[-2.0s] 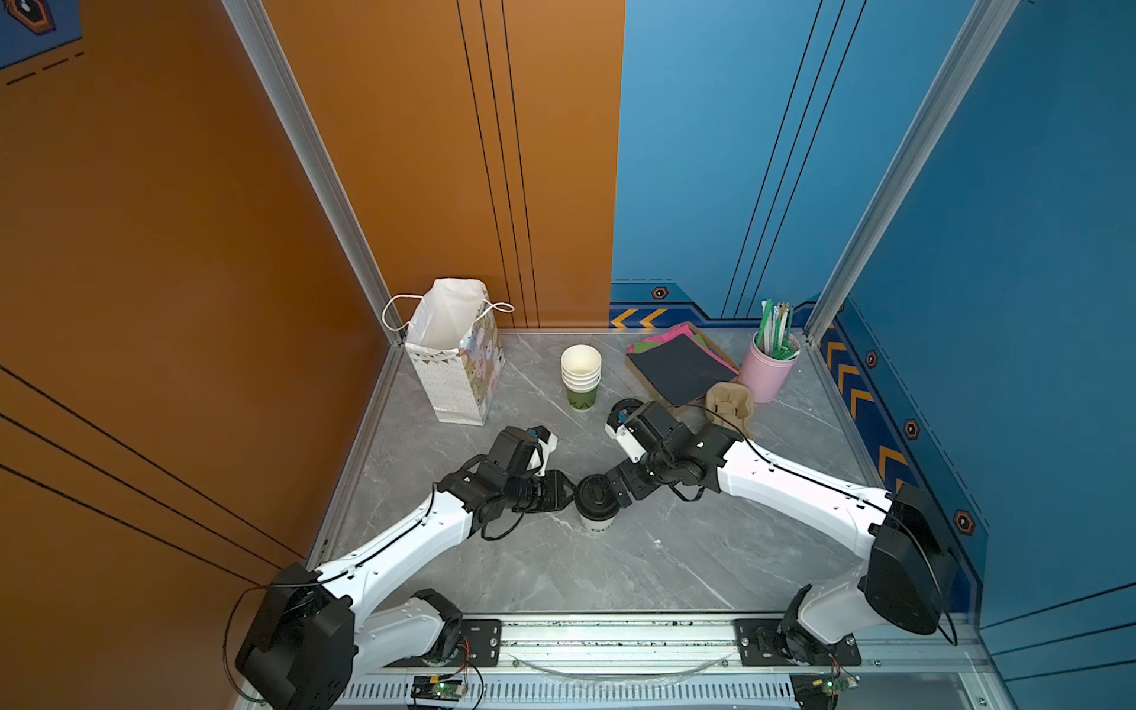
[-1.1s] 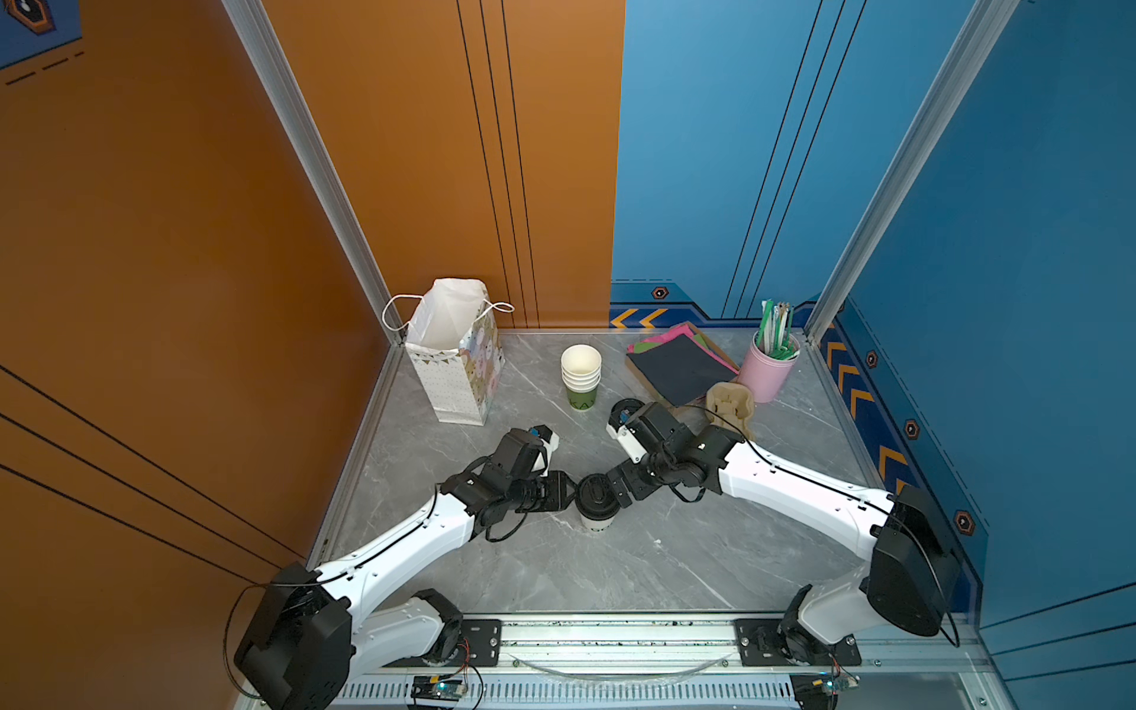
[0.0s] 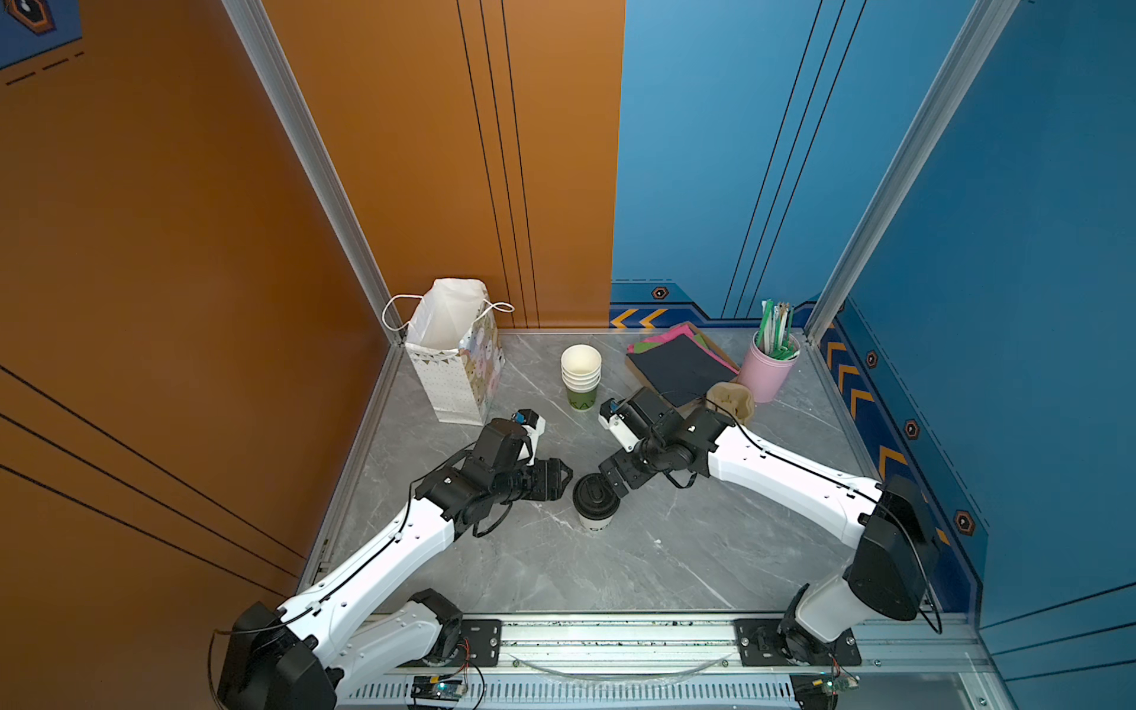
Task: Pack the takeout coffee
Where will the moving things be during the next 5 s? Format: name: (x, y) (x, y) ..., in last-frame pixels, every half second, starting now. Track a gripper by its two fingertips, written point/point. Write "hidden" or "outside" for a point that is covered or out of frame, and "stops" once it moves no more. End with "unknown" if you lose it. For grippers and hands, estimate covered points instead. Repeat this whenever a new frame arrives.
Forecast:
coffee cup with black lid: (595, 502) (595, 502) (595, 502) (595, 502) (595, 502) (593, 504) (591, 506) (596, 503) (631, 475) (660, 445) (666, 437)
robot's left gripper: (545, 468)/(572, 470) (521, 458)/(560, 457) (517, 460)/(556, 459) stops
robot's right gripper: (604, 480)/(640, 453) (590, 493)/(624, 461) (584, 508)/(617, 473) (581, 509)/(613, 475) (578, 509)/(610, 475) (576, 515)/(609, 481) (577, 519)/(609, 484) (580, 514)/(610, 483) (617, 480)/(650, 459) (643, 443)/(679, 429) (641, 428)/(679, 415)

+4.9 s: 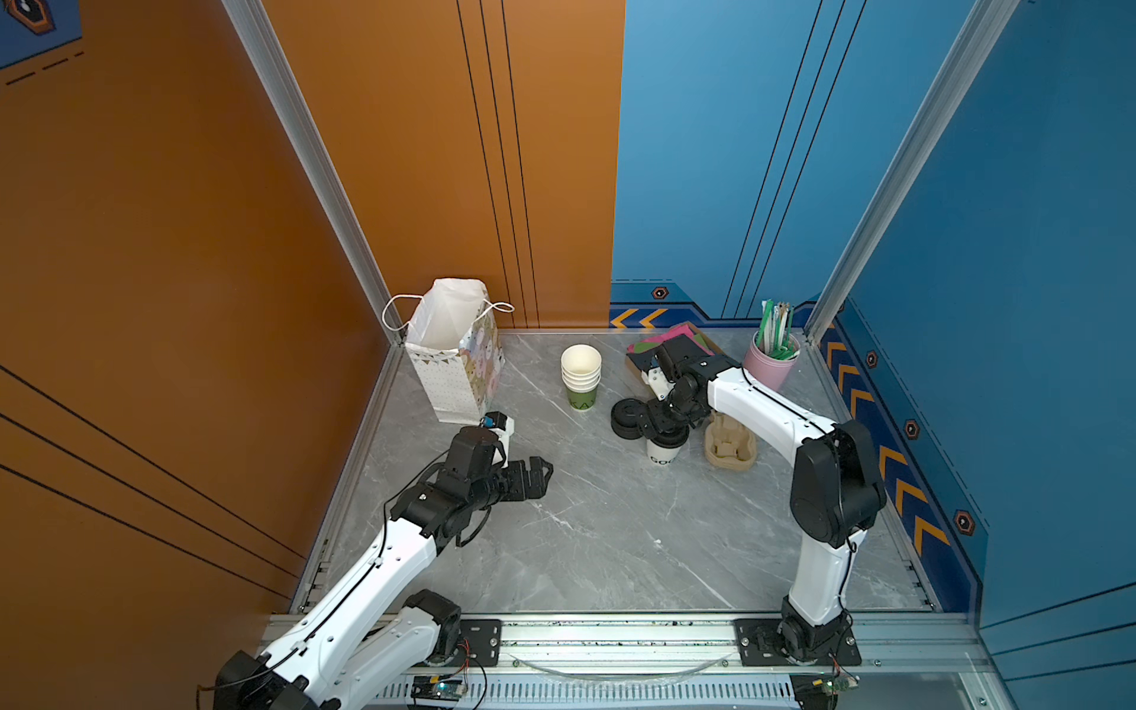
robot's left gripper: (513, 466)/(552, 465) (512, 466)/(551, 464) (510, 465)/(549, 463) (508, 467)/(547, 465) (506, 468)/(546, 465) (506, 469)/(545, 466) (506, 469)/(545, 466) (506, 469)/(545, 466) (506, 469)/(545, 466) (503, 427)/(545, 427) (431, 302)/(481, 301)
robot's right gripper: (641, 431)/(678, 417) (662, 398)/(704, 386) (723, 399)/(758, 404) (721, 405)/(748, 409) (721, 416)/(742, 419) (721, 419)/(736, 421) (722, 418)/(736, 419) (723, 413)/(738, 415) (729, 405)/(744, 407) (734, 400)/(749, 402) (723, 399)/(738, 401)

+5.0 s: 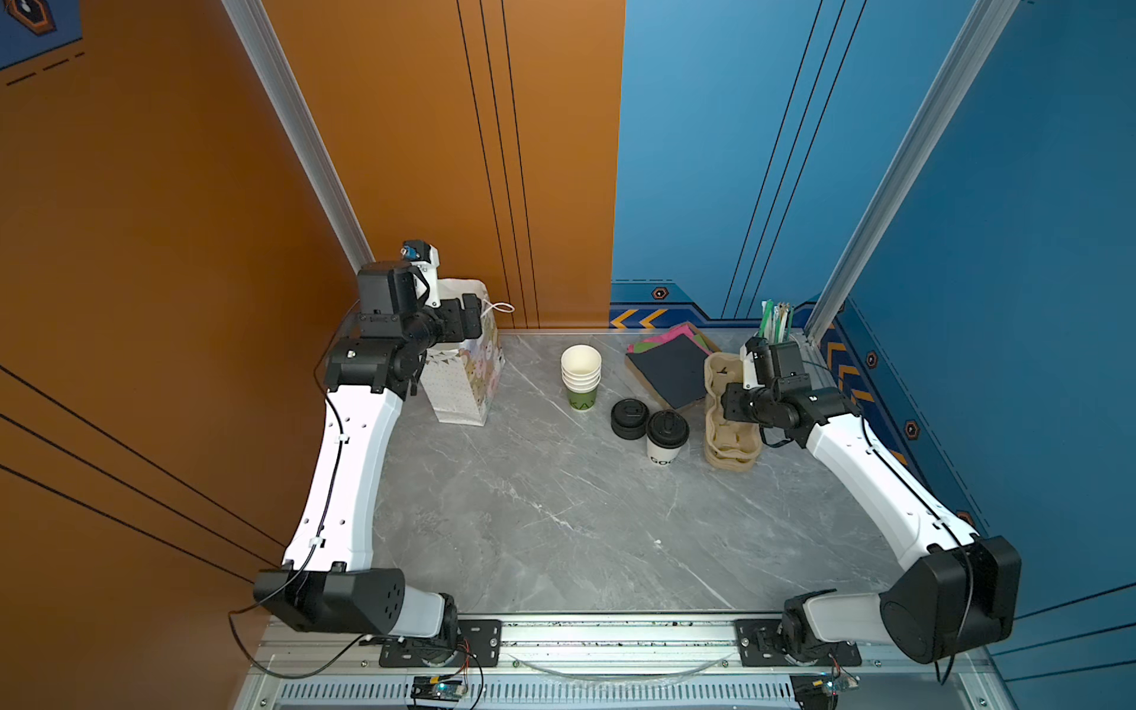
white paper bag: (456, 351) (456, 351) (459, 350) (464, 349) (464, 356) (483, 372) (509, 393) (527, 402) (538, 410) stops
brown pulp cup carrier: (731, 405) (730, 405) (729, 405) (727, 405) (721, 401) (703, 389) (672, 383) (631, 378) (586, 376) (563, 383) (556, 395)
robot's left gripper: (431, 302)/(481, 301) (403, 303)/(439, 301) (403, 300)/(423, 298) (425, 297)/(425, 297) (432, 297)/(432, 297) (444, 335)/(444, 335) (478, 379)/(478, 379) (488, 390)/(488, 390) (502, 399)/(502, 399) stops
robot's right gripper: (723, 399)/(738, 401) (721, 400)/(736, 402) (719, 402)/(735, 403) (718, 402)/(733, 403) (711, 399)/(726, 399) (693, 384)/(708, 383) (663, 381)/(679, 378) (626, 379)/(642, 373) (571, 377)/(588, 371) (544, 377)/(561, 372) (545, 386)/(562, 383)

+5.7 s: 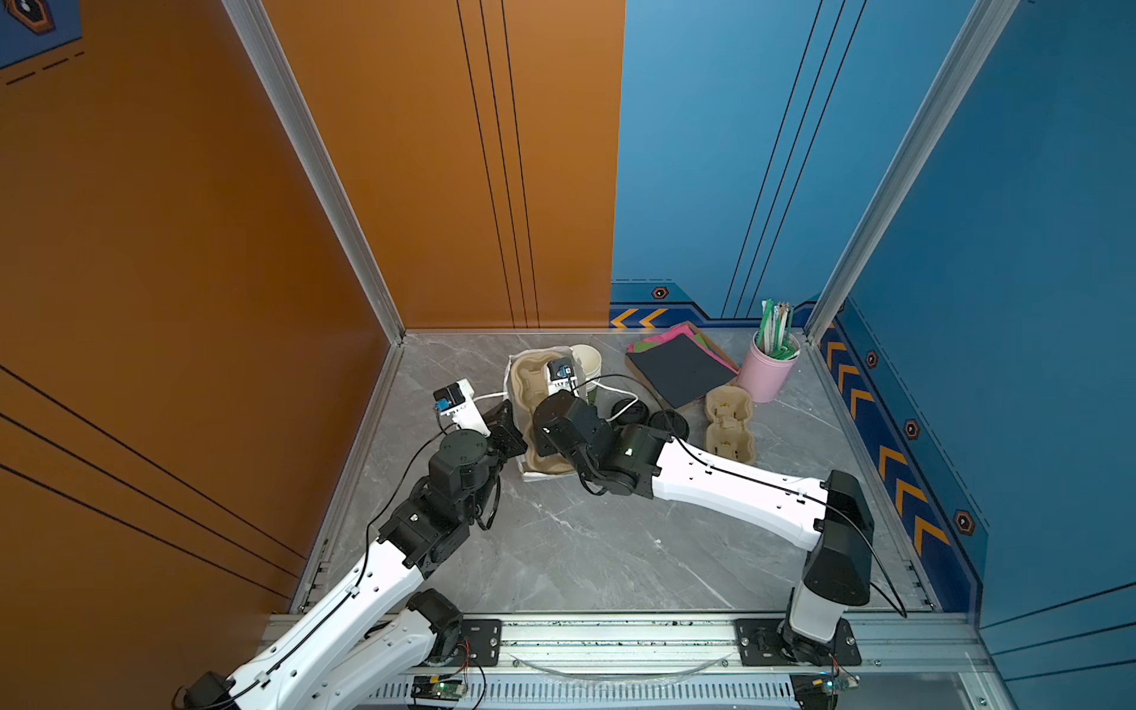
white paper bag: (545, 414) (545, 414) (543, 412) (541, 410) (539, 411) (541, 418) (550, 435) (541, 430) (538, 428) (527, 422) (523, 424)
brown pulp cup carrier: (545, 412) (544, 416) (541, 420) (537, 422) (535, 426) (535, 433) (541, 446) (536, 444) (534, 444) (527, 442) (524, 442)
robot's left gripper: (508, 402)/(508, 402) (509, 401)/(509, 401) (511, 401)/(511, 401) (509, 406)/(509, 406) (510, 410)/(510, 410) (507, 419)/(507, 419) (513, 432)/(513, 432) stops
robot's right gripper: (539, 410)/(555, 406) (535, 412)/(551, 408) (534, 415)/(549, 412) (530, 419)/(544, 417) (526, 426)/(540, 423) (527, 432)/(540, 428) (535, 443)/(548, 438) (528, 438)/(543, 434) (526, 435)/(540, 430) (512, 425)/(526, 420) (510, 433)/(525, 425)

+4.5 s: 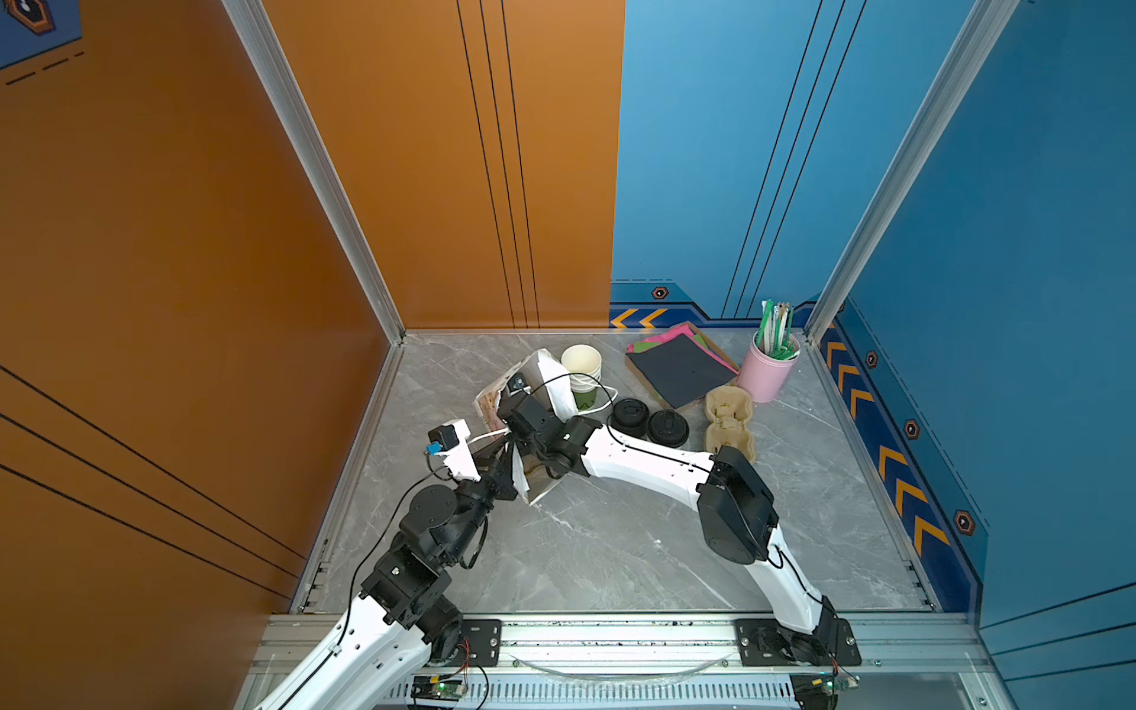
white paper bag: (527, 422) (523, 424) (525, 428) (539, 437) (557, 446) (553, 443) (536, 440) stops
brown pulp cup carrier: (527, 442) (524, 442) (529, 445) (541, 449) (556, 453) (552, 453) (539, 454) stops
robot's left gripper: (513, 436)/(513, 436) (513, 440)/(513, 440) (507, 441)/(507, 441) (505, 443)/(505, 443) (506, 444)/(506, 444) (505, 439)/(505, 439) (495, 433)/(501, 431) (456, 422)/(502, 411) (448, 369)/(505, 371) (461, 359)/(496, 360) (482, 368)/(494, 369)
robot's right gripper: (512, 425)/(526, 420) (510, 433)/(525, 425) (506, 435)/(533, 419) (505, 432)/(543, 408) (515, 415)/(535, 403) (501, 408)/(530, 390) (537, 366)/(578, 347) (575, 373)/(620, 356) (627, 385)/(675, 372) (659, 393)/(708, 384) (667, 397)/(715, 389)

